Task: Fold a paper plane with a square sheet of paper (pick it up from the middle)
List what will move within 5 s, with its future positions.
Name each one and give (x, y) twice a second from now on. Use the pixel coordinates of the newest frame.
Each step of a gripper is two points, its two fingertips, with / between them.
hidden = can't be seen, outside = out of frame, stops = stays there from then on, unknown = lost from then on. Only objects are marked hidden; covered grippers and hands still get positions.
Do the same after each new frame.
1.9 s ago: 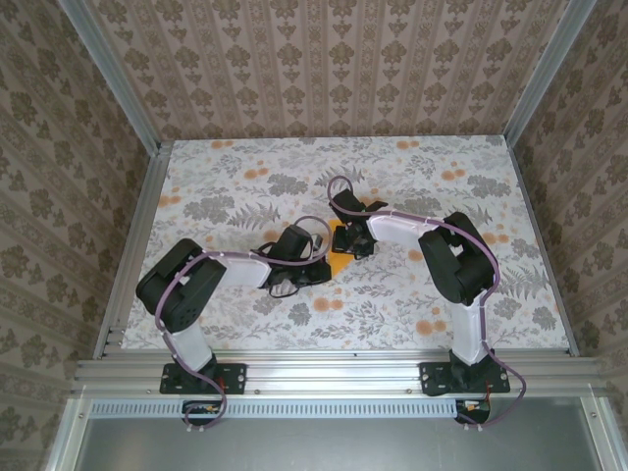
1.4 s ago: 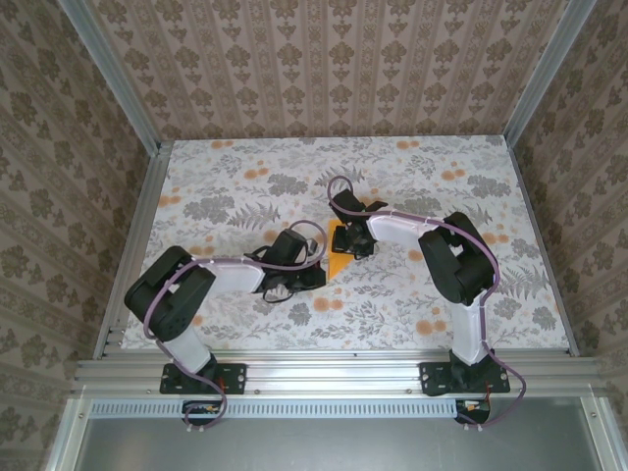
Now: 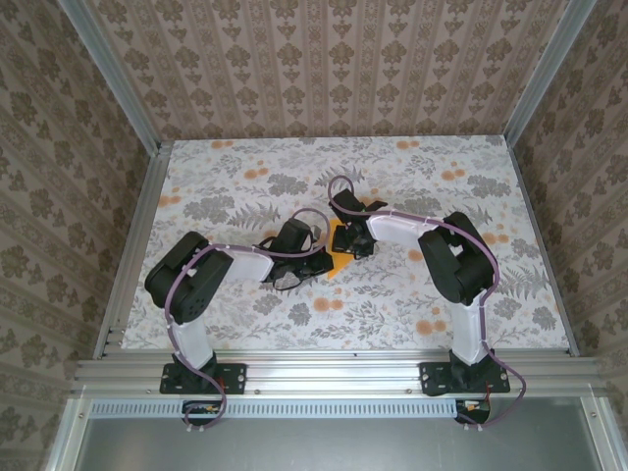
robot's left gripper: (332, 266)/(332, 266) (332, 266)/(332, 266) (333, 266)/(333, 266) (333, 266)/(333, 266) (333, 267)/(333, 267) (332, 265)/(332, 265) (332, 264)/(332, 264) (332, 264)/(332, 264) (332, 264)/(332, 264) (333, 272)/(333, 272) (303, 280)/(309, 279)
robot's right gripper: (343, 251)/(357, 254) (339, 247)/(355, 250) (342, 249)/(343, 250) (336, 257)/(336, 257) (338, 256)/(338, 256) (336, 251)/(337, 251) (338, 245)/(338, 245) (340, 234)/(340, 234) (345, 220)/(345, 220) (360, 201)/(360, 201) (358, 209)/(363, 211)

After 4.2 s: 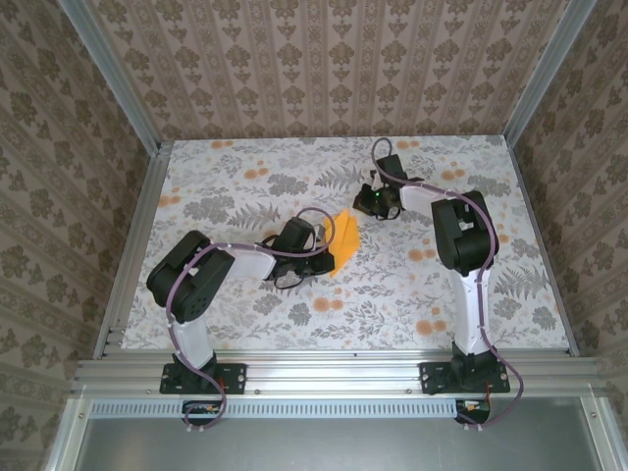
orange paper sheet: (341, 239) (337, 249) (332, 258) (329, 265) stops
robot's left gripper: (333, 267)/(333, 267) (325, 281)/(325, 281) (301, 271)/(307, 269) (302, 270)/(306, 268) (305, 271)/(309, 269) (315, 280)/(317, 279) (309, 290)/(310, 290) (306, 295)/(308, 295) (311, 295)/(313, 294) (307, 298)/(308, 297) (314, 283)/(314, 283)
robot's right gripper: (355, 207)/(355, 207) (363, 200)/(364, 201) (341, 239)/(346, 241) (322, 255)/(325, 256) stops

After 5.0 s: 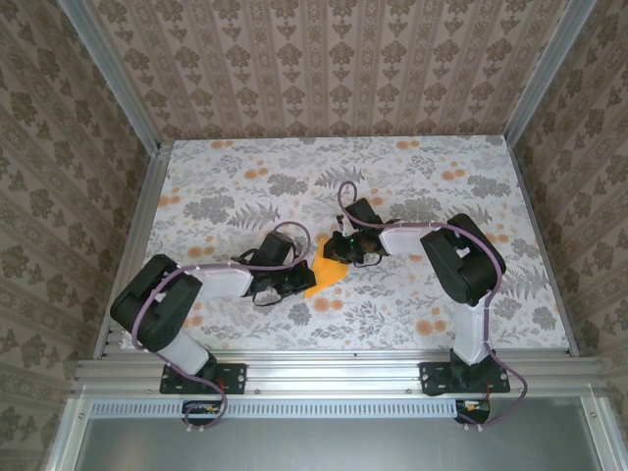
orange paper sheet: (329, 265) (330, 263) (332, 261) (333, 261) (337, 255) (342, 246) (347, 238) (355, 238) (353, 236) (351, 234) (327, 253)
robot's left gripper: (314, 283)/(314, 283) (313, 284)/(313, 284) (314, 284)/(314, 284) (312, 276)/(321, 273) (303, 265)/(317, 261) (291, 265)/(308, 258) (253, 250)/(281, 237) (213, 244)/(240, 224) (206, 247)/(230, 224) stops
robot's right gripper: (325, 256)/(328, 257) (327, 253)/(330, 254) (348, 232)/(351, 234) (350, 232)/(360, 236) (334, 250)/(345, 255) (324, 252)/(329, 255) (338, 233)/(339, 233) (341, 233)/(342, 232) (332, 245)/(334, 243) (337, 237)/(340, 234) (323, 261)/(327, 256)

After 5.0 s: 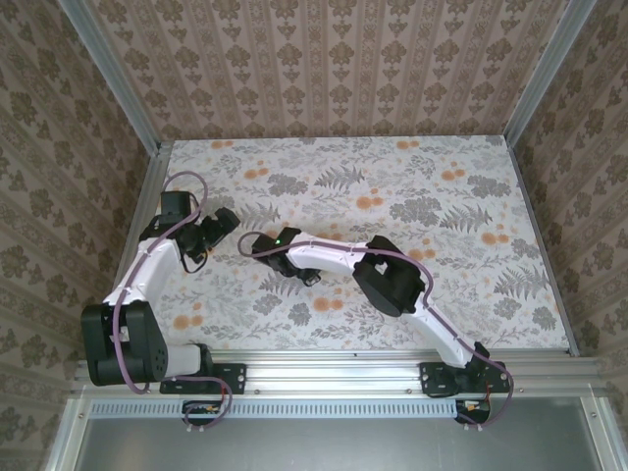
robot's left gripper: (210, 247)/(233, 224) (211, 249)/(234, 226) (221, 252)/(245, 231) (232, 260)/(257, 240) (251, 272)/(275, 255) (294, 276)/(309, 267) (305, 272)/(310, 268) (312, 259)/(312, 259) (320, 253)/(320, 253) (323, 251)/(323, 252) (320, 260)/(327, 259)
robot's right gripper: (323, 261)/(327, 256) (293, 266)/(307, 257) (339, 261)/(349, 257) (341, 268)/(347, 266) (342, 269)/(346, 269) (328, 270)/(332, 271) (328, 271)/(331, 272) (332, 261)/(338, 263) (332, 254)/(335, 255) (335, 256)/(337, 257) (336, 258)/(338, 259)

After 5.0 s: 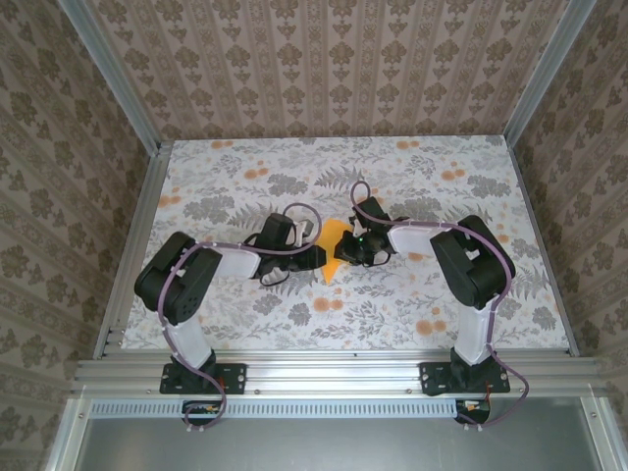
orange paper sheet: (333, 246) (336, 243) (338, 243) (338, 246) (339, 249) (340, 250) (341, 251) (341, 253) (341, 256) (345, 256) (348, 254)
robot's left gripper: (320, 260)/(327, 259) (321, 267)/(326, 266) (323, 269)/(323, 269) (318, 268)/(318, 268) (321, 268)/(321, 268) (321, 268)/(321, 268) (319, 267)/(319, 267) (309, 257)/(322, 265) (308, 259)/(320, 259) (318, 270)/(327, 269) (322, 279)/(329, 280)
robot's right gripper: (336, 258)/(338, 259) (337, 256)/(339, 257) (338, 255)/(341, 257) (339, 238)/(350, 249) (330, 228)/(342, 242) (330, 239)/(340, 249) (338, 242)/(343, 246) (336, 246)/(337, 246) (339, 250)/(339, 250) (344, 252)/(344, 252) (346, 249)/(346, 249)

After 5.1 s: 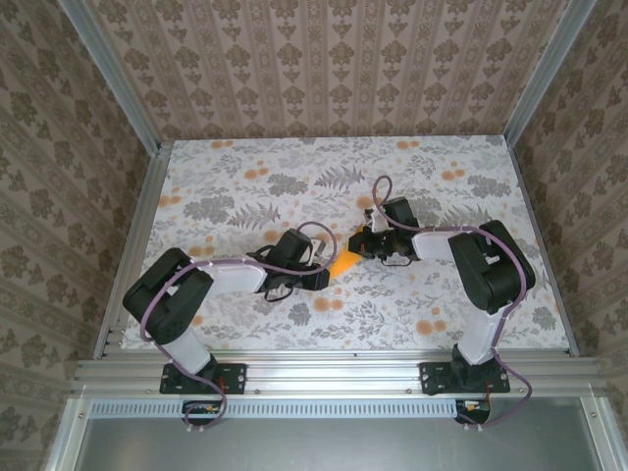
robot's left gripper: (320, 278)/(327, 279) (326, 273)/(331, 275) (324, 274)/(329, 276) (320, 258)/(333, 260) (331, 264)/(338, 263) (328, 265)/(336, 264) (325, 268)/(334, 267) (330, 264)/(334, 264) (331, 267)/(332, 267) (323, 267)/(331, 273) (320, 257)/(331, 259)

